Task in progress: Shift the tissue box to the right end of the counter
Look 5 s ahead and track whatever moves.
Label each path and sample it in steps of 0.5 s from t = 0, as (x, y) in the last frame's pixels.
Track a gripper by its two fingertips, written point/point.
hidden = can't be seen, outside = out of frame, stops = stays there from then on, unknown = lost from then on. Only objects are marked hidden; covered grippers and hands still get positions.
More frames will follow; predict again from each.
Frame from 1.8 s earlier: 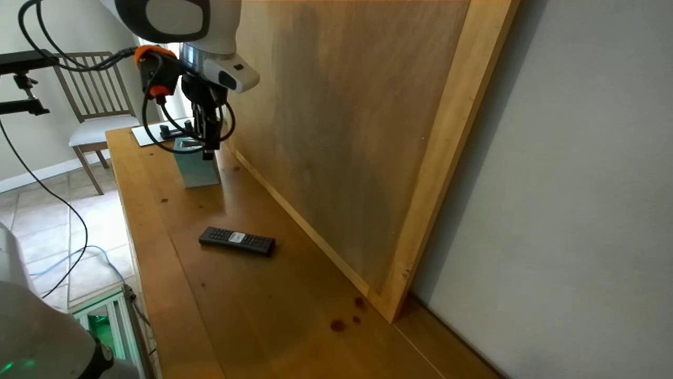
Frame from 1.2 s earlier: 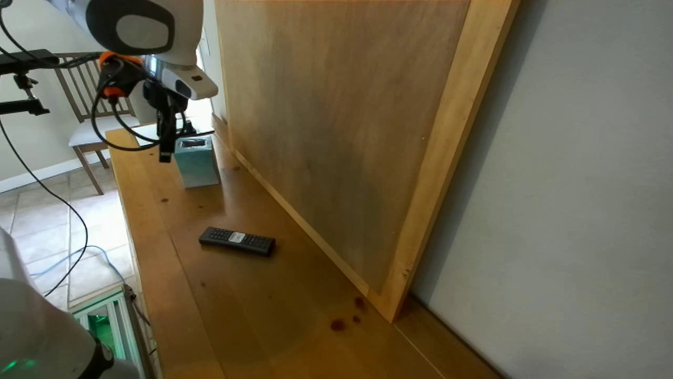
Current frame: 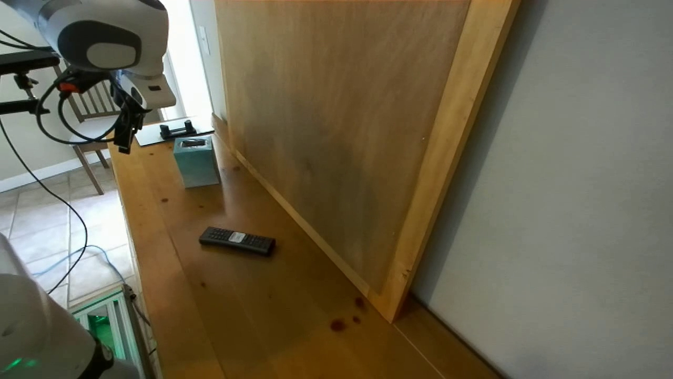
teal tissue box: (197, 162) (197, 162) (197, 162) (197, 162) (197, 162) (196, 162) (194, 162) (188, 163) (179, 164) stops
gripper: (126, 152)/(138, 130) (126, 137)/(130, 117) (148, 127)/(148, 108) (177, 136)/(179, 120) (191, 145)/(193, 130) (204, 154)/(205, 141) (205, 155)/(204, 146) (201, 154)/(198, 145) (193, 157)/(188, 146) (185, 157)/(176, 143) (178, 158)/(169, 144)

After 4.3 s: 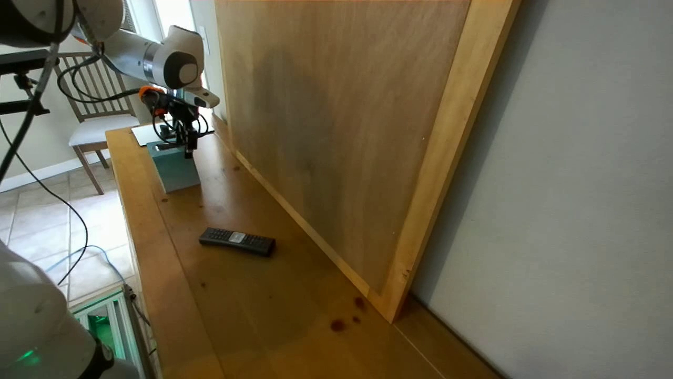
teal tissue box: (173, 165) (173, 165) (173, 165) (174, 164) (176, 150) (181, 150) (185, 154) (182, 159) (213, 183) (244, 208) (264, 229)
gripper: (189, 158)/(182, 146) (179, 157)/(170, 142) (178, 159)/(170, 145) (178, 162)/(171, 151) (182, 158)/(180, 155) (188, 149)/(188, 149) (175, 169)/(176, 169) (170, 171)/(170, 171) (198, 177)/(198, 176) (227, 207)/(227, 207) (229, 244)/(230, 244)

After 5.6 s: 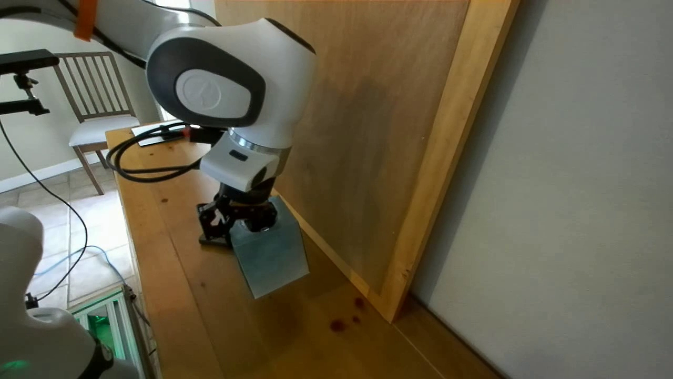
teal tissue box: (267, 245) (303, 250) (327, 272) (351, 294) (375, 317) (399, 341) (423, 364) (448, 378) (468, 378) stops
gripper: (229, 249)/(230, 249) (261, 251)/(262, 251) (294, 271)/(295, 271) (311, 295)/(311, 295) (331, 293)/(331, 293) (359, 314)/(359, 314) (386, 328)/(387, 328) (413, 352)/(413, 352) (434, 369)/(437, 372) (443, 360)/outside (458, 356)/outside

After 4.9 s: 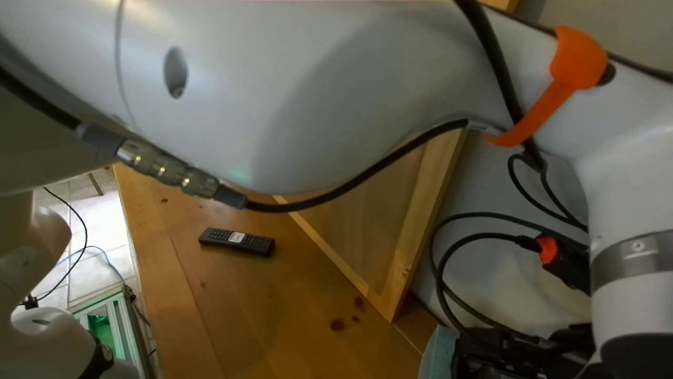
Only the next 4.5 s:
gripper: (458, 355)/outside outside outside outside outside outside outside outside outside outside/(236, 372)

